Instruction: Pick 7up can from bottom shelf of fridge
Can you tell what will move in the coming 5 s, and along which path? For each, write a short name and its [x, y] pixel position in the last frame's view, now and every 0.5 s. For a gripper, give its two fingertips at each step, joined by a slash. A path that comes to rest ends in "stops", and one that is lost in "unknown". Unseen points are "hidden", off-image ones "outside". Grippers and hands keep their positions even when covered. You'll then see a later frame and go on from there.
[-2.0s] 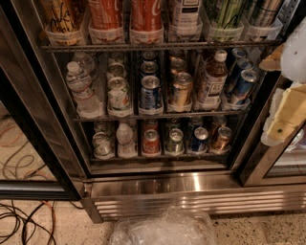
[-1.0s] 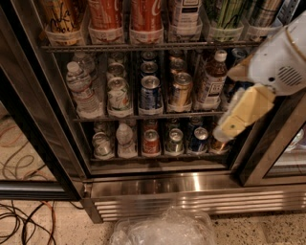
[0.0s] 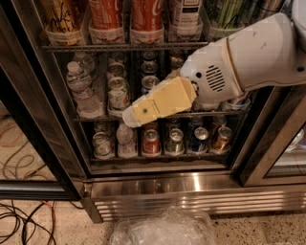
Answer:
robot gripper: [126, 118]/[159, 85] [110, 126]/[149, 86] [58, 146]/[112, 90] [1, 184]/[63, 123] [0, 201]/[36, 152] [0, 205]/[49, 172] [0, 216]/[68, 192] [0, 206]/[73, 188] [1, 204]/[76, 185] [11, 206]/[88, 176] [16, 200]/[94, 166]

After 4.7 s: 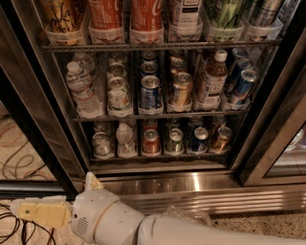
robot gripper: [11, 207]/[89, 173] [19, 196]/[97, 163] [26, 192]/[102, 160] [38, 189]/[109, 161] [59, 183]/[121, 162] [61, 179]/[122, 161] [64, 176]/[123, 160] [66, 173]/[122, 159] [70, 171]/[122, 158] [73, 169]/[118, 158] [77, 165]/[113, 157]

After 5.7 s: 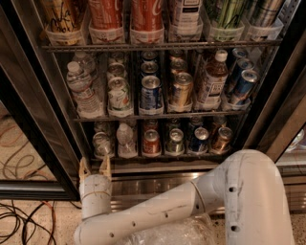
7up can: [102, 144] [102, 144] [102, 144] [102, 144] [102, 144] [102, 144] [101, 144] [102, 142] [103, 141] [109, 145] [114, 150]
robot gripper: [83, 158]/[107, 155] [84, 155]/[108, 151] [86, 151]/[110, 148] [88, 148]/[113, 144] [90, 145]/[114, 141] [90, 144]/[112, 141] [90, 144]/[112, 141] [91, 142]/[113, 139] [92, 140]/[115, 137] [96, 146]/[120, 142] [100, 152]/[126, 147]

